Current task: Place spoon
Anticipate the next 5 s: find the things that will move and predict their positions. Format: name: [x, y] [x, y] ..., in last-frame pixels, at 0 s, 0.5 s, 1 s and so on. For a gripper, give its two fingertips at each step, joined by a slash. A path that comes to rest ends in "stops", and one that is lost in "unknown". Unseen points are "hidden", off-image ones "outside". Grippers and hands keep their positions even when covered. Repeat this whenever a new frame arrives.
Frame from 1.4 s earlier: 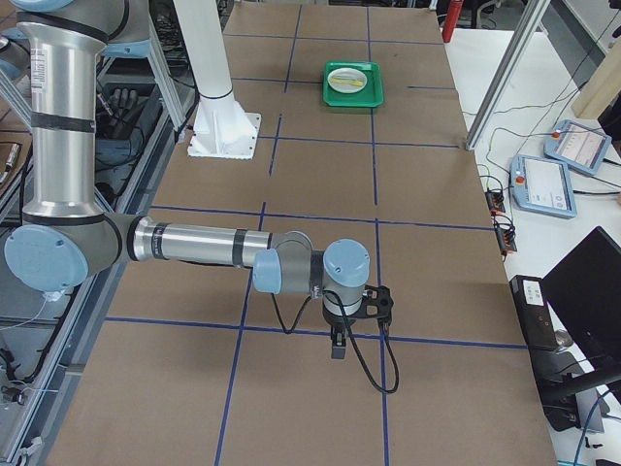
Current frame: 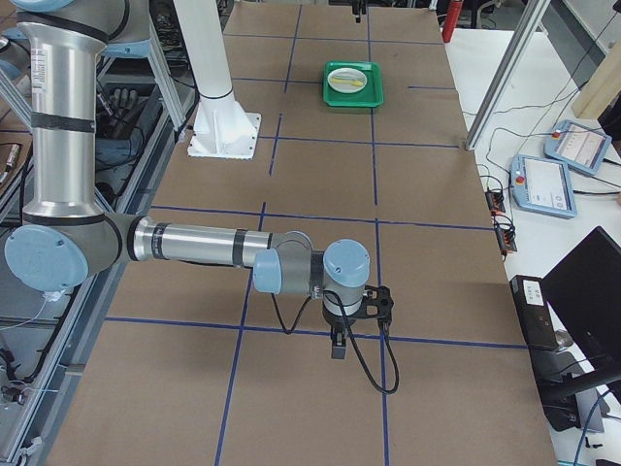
right gripper: [358, 22]/[358, 18] [355, 57]/[355, 53] [352, 72]/[352, 68] [348, 82]/[348, 78] [347, 83]/[347, 79] stops

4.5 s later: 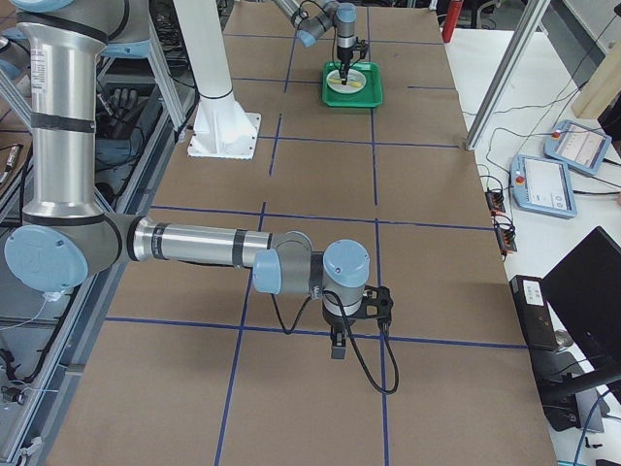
yellow plastic spoon: [346, 83] [346, 82] [349, 88] [352, 93] [349, 101] stops
right gripper: [343, 84]/[343, 82] [343, 84]/[343, 81] [347, 89]/[347, 86] [351, 94]/[351, 91] [347, 101]/[347, 98] [354, 93]/[354, 89] [357, 53]/[357, 50] [359, 21]/[359, 18] outside outside outside

